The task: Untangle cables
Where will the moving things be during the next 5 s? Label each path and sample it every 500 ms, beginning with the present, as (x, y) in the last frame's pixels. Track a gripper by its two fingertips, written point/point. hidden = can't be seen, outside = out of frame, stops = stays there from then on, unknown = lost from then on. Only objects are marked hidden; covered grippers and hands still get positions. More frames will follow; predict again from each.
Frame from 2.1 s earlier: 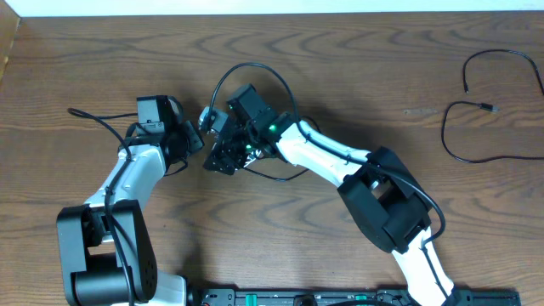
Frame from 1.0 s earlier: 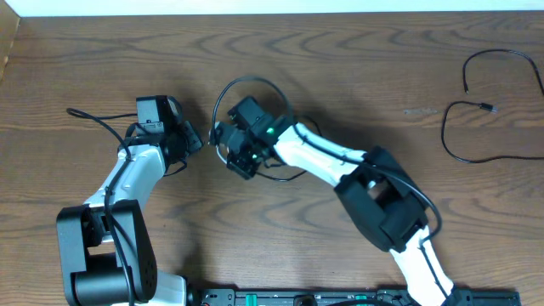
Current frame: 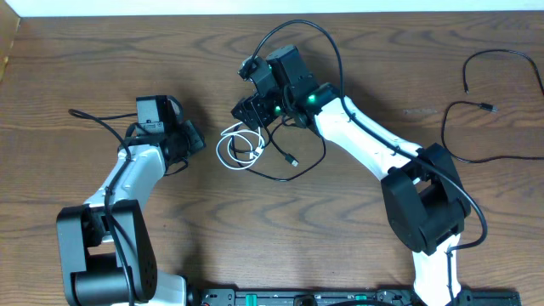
white cable: (241, 147) (241, 147) (241, 145) (238, 138) (241, 115) (247, 103) (251, 86) (253, 69) (265, 62) (253, 78) (242, 94)
short black USB cable: (278, 150) (278, 150) (278, 150) (278, 149) (280, 145) (282, 142) (287, 148) (290, 145) (295, 144) (291, 148) (289, 155)
robot's left gripper: (190, 142)/(202, 136) (190, 142)/(202, 136) (190, 142)/(202, 136) (190, 142)/(202, 135) (190, 142)/(202, 135) (190, 143)/(202, 135) (205, 135)/(218, 130) (218, 131)/(234, 127) (234, 128)/(248, 131) (232, 127)/(246, 128) (230, 128)/(242, 126)
robot's right gripper: (234, 113)/(253, 98) (241, 138)/(255, 112) (244, 127)/(247, 118) (242, 112)/(242, 112) (236, 81)/(236, 81) (238, 53)/(238, 53) (246, 31)/(246, 31) (238, 6)/(238, 6) outside (230, 10)/(230, 10) (218, 56)/(218, 56)

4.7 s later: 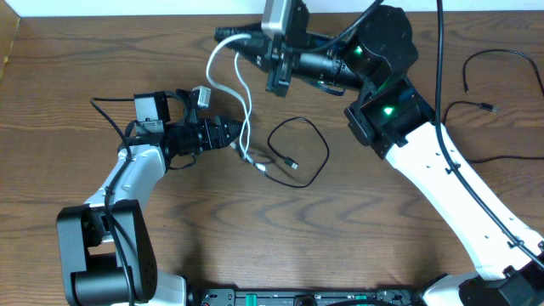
white cable: (237, 98) (246, 90) (254, 83) (269, 73) (289, 61) (287, 63) (285, 64) (286, 65) (297, 64) (308, 64) (342, 57)
short black USB cable: (287, 156) (290, 155) (293, 154) (295, 147) (297, 133) (297, 134) (297, 135) (293, 136) (272, 138) (251, 140) (247, 140)
robot's left gripper: (229, 128)/(244, 126) (226, 130)/(240, 126) (216, 138)/(229, 129) (228, 133)/(242, 127) (255, 132)/(272, 132) (262, 132)/(274, 133) (262, 132)/(277, 133) (272, 133)/(273, 133) (236, 132)/(237, 132) (212, 136)/(214, 136) (212, 138)/(214, 137)
robot's right gripper: (219, 42)/(219, 42) (218, 58)/(218, 58) (231, 26)/(231, 26) outside outside outside outside outside outside outside outside

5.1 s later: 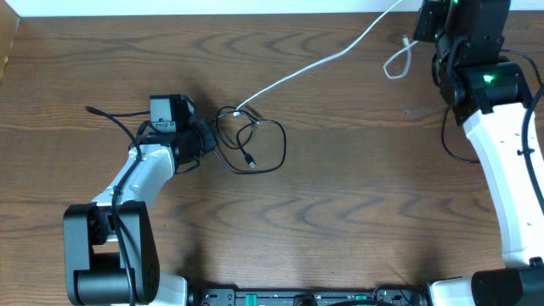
white cable: (350, 55) (361, 47) (361, 61) (394, 61) (440, 65) (471, 88) (502, 111) (492, 109) stops
robot's left gripper: (212, 138)/(213, 138) (207, 140)/(208, 139) (210, 139)/(218, 134) (212, 139)/(220, 134) (212, 139)/(221, 134) (212, 139)/(221, 134) (212, 139)/(221, 134) (212, 139)/(221, 134) (212, 139)/(221, 134) (208, 139)/(218, 134) (192, 147)/(204, 139)
robot's right gripper: outside outside outside outside outside outside outside (517, 53)/outside (475, 57)/(498, 67) (431, 63)/(431, 63) (356, 75)/(369, 73)

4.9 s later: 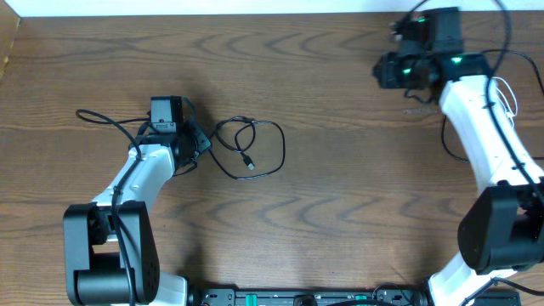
robot's left gripper: (193, 147)/(205, 139) (191, 147)/(203, 139) (194, 145)/(199, 141) (193, 146)/(201, 140) (193, 146)/(201, 140) (193, 148)/(204, 140) (192, 153)/(207, 143) (199, 154)/(213, 143) (207, 149)/(223, 136) (213, 145)/(230, 134) (221, 139)/(224, 137)
robot's right gripper: (370, 71)/(381, 71) (322, 91)/(323, 90) (283, 87)/(283, 87) (253, 119)/(253, 119) (250, 135)/(250, 135) (256, 144)/(262, 140) (239, 145)/(250, 137) (238, 154)/(243, 150) (246, 140)/(246, 140) (243, 128)/(243, 128) (241, 126)/(241, 126)

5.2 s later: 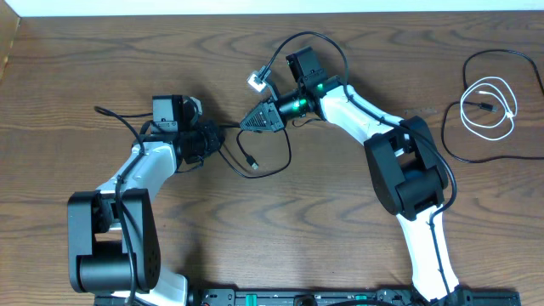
short black USB cable: (252, 144) (252, 145) (251, 146) (251, 146) (253, 145) (256, 144) (266, 137) (276, 138) (286, 134) (281, 132) (267, 128)
robot's left gripper: (222, 138)/(223, 138) (222, 138)/(223, 137) (222, 138)/(223, 137) (222, 137)/(223, 137) (230, 133)/(231, 133) (231, 133)/(232, 133) (252, 127)/(253, 127) (257, 130)/(258, 130) (257, 129)/(257, 130) (248, 130)/(249, 129) (227, 133)/(241, 126)
robot's right gripper: (242, 126)/(242, 126) (238, 143)/(238, 143) (237, 146)/(241, 143) (239, 154)/(243, 150) (236, 158)/(239, 154) (248, 145)/(248, 145) (277, 116)/(277, 116) (318, 117)/(318, 117) (346, 108)/(346, 108) (321, 113)/(321, 113) (297, 103)/(297, 103)

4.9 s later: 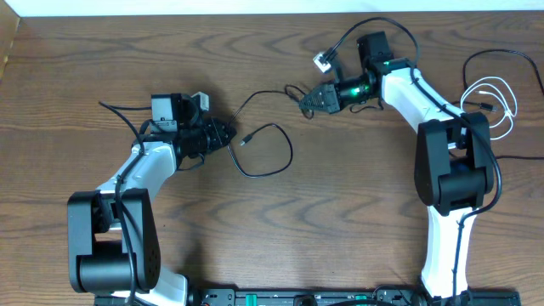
short black USB cable: (269, 128) (258, 132) (249, 139) (247, 139) (247, 139) (245, 139) (231, 145) (235, 131) (252, 122) (269, 136) (275, 144)
robot's left gripper: (225, 135)/(236, 130) (236, 132)/(248, 126) (236, 127)/(249, 122) (226, 121)/(236, 115) (223, 120)/(233, 113) (216, 124)/(223, 104) (224, 116)/(225, 114) (211, 104)/(211, 103) (214, 109)/(214, 108) (248, 129)/(249, 128) (250, 129)/(250, 128)
robot's right gripper: (300, 103)/(300, 103) (270, 112)/(270, 112) (244, 125)/(244, 125) (245, 122)/(245, 122) (242, 122)/(242, 122) (237, 129)/(237, 129) (248, 136)/(248, 136) (305, 122)/(305, 122) (338, 110)/(338, 110) (309, 101)/(331, 89) (283, 132)/(295, 111)

